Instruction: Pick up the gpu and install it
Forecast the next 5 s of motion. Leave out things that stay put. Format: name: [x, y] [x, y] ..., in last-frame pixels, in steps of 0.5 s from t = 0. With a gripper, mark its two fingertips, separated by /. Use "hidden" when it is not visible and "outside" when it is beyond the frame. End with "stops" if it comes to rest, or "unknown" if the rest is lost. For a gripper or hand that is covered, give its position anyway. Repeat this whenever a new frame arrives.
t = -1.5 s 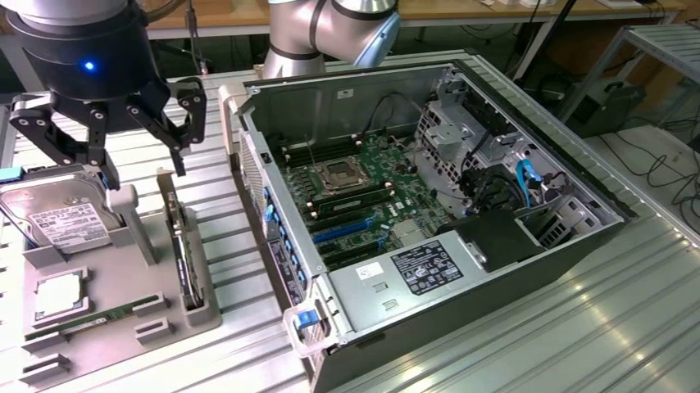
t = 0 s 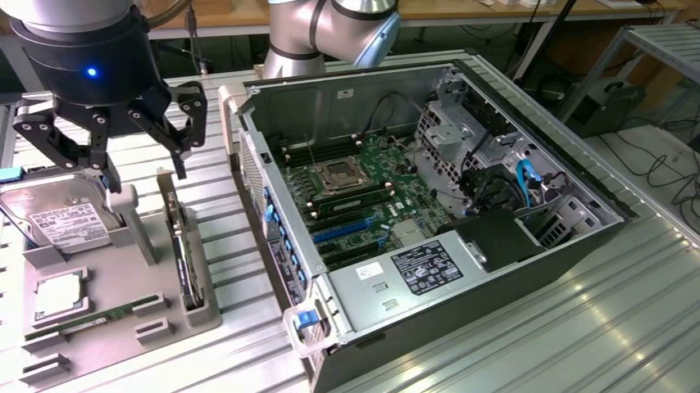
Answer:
gripper: [180, 175]/[121, 186] [180, 176]/[121, 188] [181, 179]/[123, 191] [181, 182]/[124, 194] [182, 184]/[124, 197] [182, 186]/[125, 198] [183, 188]/[126, 200] [185, 195]/[129, 207] [188, 208]/[133, 222] [190, 215]/[136, 229] [196, 235]/[145, 249]

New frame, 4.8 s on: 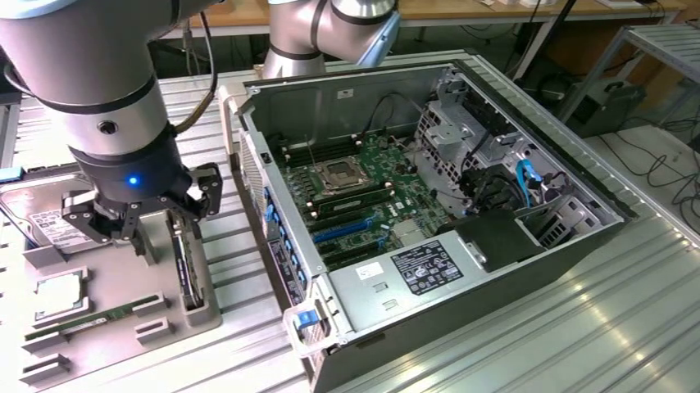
gripper: [194, 227]/[142, 241] [197, 239]/[147, 252] [199, 240]/[149, 254] [199, 241]/[150, 254] [200, 242]/[151, 255] [200, 242]/[151, 256] [200, 243]/[152, 257] [201, 245]/[153, 258] [202, 247]/[154, 261] [203, 251]/[156, 264] [204, 253]/[157, 266]

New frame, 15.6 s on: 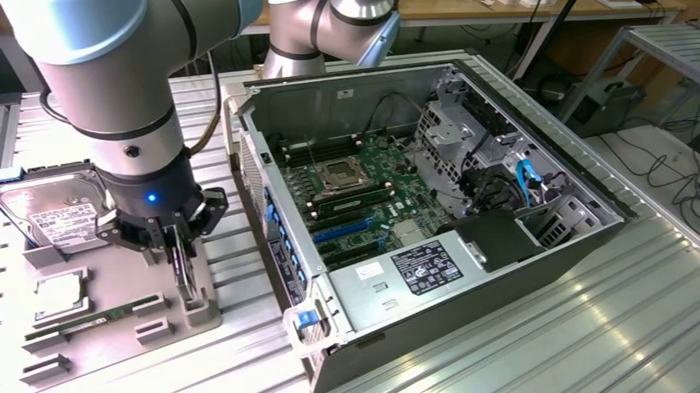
slim graphics card: [177, 237] [176, 234] [175, 232] [174, 230] [174, 229] [173, 228] stops
gripper: [191, 253]/[176, 257] [190, 250]/[174, 254] [189, 248]/[173, 252] [188, 246]/[173, 250] [188, 245]/[172, 249] [188, 244]/[172, 248] stops

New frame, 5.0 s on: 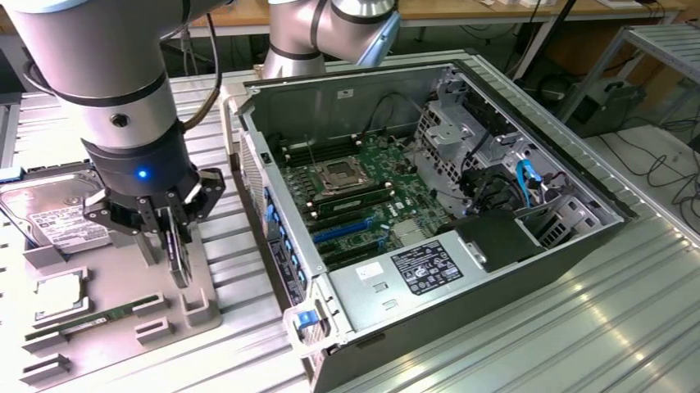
slim graphics card: [171, 224] [169, 221] [168, 219] [167, 217] [167, 215] [166, 213] [165, 211] [165, 209] [164, 206] [162, 204] [161, 200]
gripper: [186, 239]/[170, 243] [185, 237]/[169, 241] [184, 234]/[168, 238] [184, 232]/[167, 236] [183, 230]/[166, 234] [183, 228]/[166, 232] [182, 227]/[165, 231] [181, 225]/[164, 229] [180, 222]/[163, 226] [180, 220]/[162, 224] [178, 216]/[161, 220]

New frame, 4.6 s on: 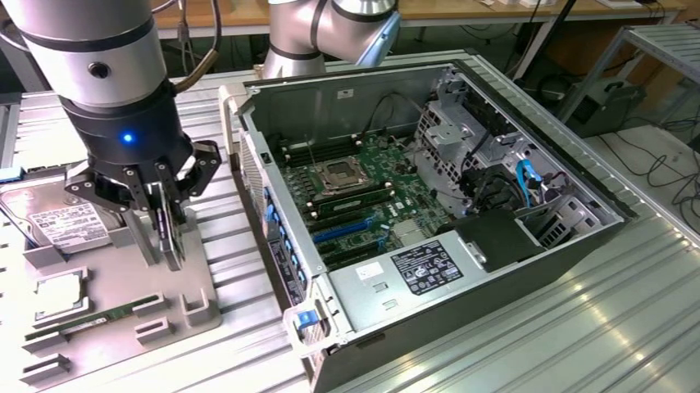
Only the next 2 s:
slim graphics card: [162, 203] [160, 199] [159, 196] [157, 192] [156, 190]
gripper: [180, 219]/[162, 223] [178, 215]/[160, 219] [176, 210]/[158, 214] stops

